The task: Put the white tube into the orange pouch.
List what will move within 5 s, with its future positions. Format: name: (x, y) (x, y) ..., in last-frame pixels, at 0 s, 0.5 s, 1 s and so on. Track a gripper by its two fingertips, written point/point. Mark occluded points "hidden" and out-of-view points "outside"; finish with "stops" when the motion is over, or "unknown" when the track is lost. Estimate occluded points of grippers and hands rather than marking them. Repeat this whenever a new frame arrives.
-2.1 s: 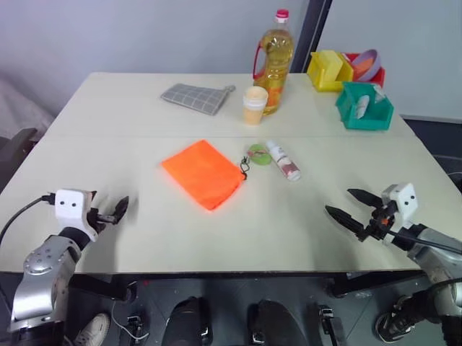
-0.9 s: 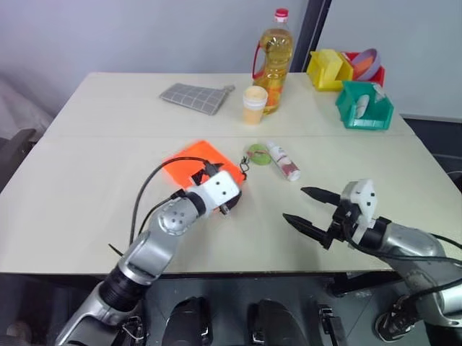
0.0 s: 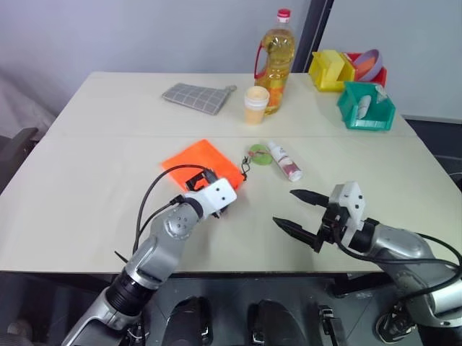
orange drawstring pouch: (204, 174) (204, 174) (200, 173) (197, 171) (193, 170) (194, 170) (195, 171) (195, 171) (196, 171) (199, 175) (201, 182)
white tube: (285, 161) (285, 161) (285, 161) (285, 161) (283, 161) (283, 160) (282, 160) (264, 182) (238, 194) (223, 189) (214, 182)
green drawstring ring: (260, 154) (260, 154) (257, 156) (254, 159) (250, 161) stops
left gripper: (213, 190)/(228, 201) (217, 195)/(223, 198) (215, 188)/(218, 190) (212, 181)/(213, 184) (212, 177)/(212, 180) (213, 177)/(213, 180) (214, 177)/(214, 180) (215, 174)/(214, 178) (215, 173)/(215, 177) (219, 176)/(219, 180) (225, 182)/(225, 185)
right gripper: (289, 192)/(272, 218) (287, 192)/(271, 219) (288, 186)/(270, 212) (290, 180)/(270, 203) (295, 171)/(272, 188) (293, 168)/(275, 178) (291, 164)/(279, 169) (280, 185)/(267, 193) (256, 195)/(242, 206) (239, 190)/(228, 198) (230, 182)/(224, 187)

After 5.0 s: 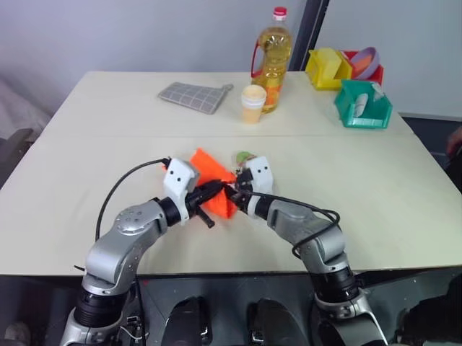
green drawstring ring: (248, 161) (250, 165) (246, 172) (245, 172) (243, 173) (247, 169) (254, 164) (265, 145) (257, 142) (249, 143) (247, 144)
left gripper: (225, 182)/(225, 185) (217, 187)/(217, 190) (190, 198)/(193, 203) (180, 195)/(193, 209) (181, 196)/(193, 210) (185, 194)/(198, 208) (188, 192)/(201, 207) (197, 185)/(211, 199) (219, 172)/(237, 193) (231, 167)/(246, 192) (237, 166)/(249, 191)
right gripper: (230, 182)/(224, 187) (239, 183)/(224, 197) (255, 184)/(237, 209) (264, 164)/(249, 188) (264, 173)/(254, 200) (268, 166)/(259, 184) (267, 164)/(263, 171) (278, 147)/(274, 150) (271, 143)/(268, 147) (264, 144)/(260, 148) (262, 145)/(258, 149)

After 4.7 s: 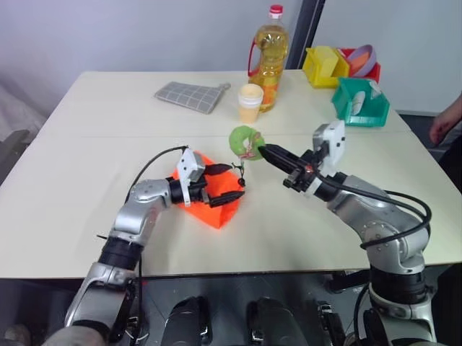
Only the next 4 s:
orange drawstring pouch: (203, 190) (203, 190) (204, 190) (202, 190) (198, 192) (196, 195) (199, 196) (202, 196) (204, 194)
green drawstring ring: (247, 143) (247, 144) (247, 145) (249, 143) (258, 140) (270, 138) (275, 142) (280, 146) (271, 177)
left gripper: (233, 167)/(245, 192) (239, 166)/(251, 191) (244, 168)/(254, 189) (242, 176)/(247, 187) (230, 189)/(232, 195) (221, 202)/(223, 210) (222, 212)/(225, 222) (222, 221)/(227, 235) (224, 218)/(232, 244)
right gripper: (262, 144)/(258, 148) (262, 146)/(258, 149) (262, 147)/(258, 150) (264, 146)/(260, 149) (273, 141)/(269, 144) (284, 137)/(280, 140) (292, 138)/(285, 141) (299, 138)/(291, 142) (302, 147)/(283, 154)

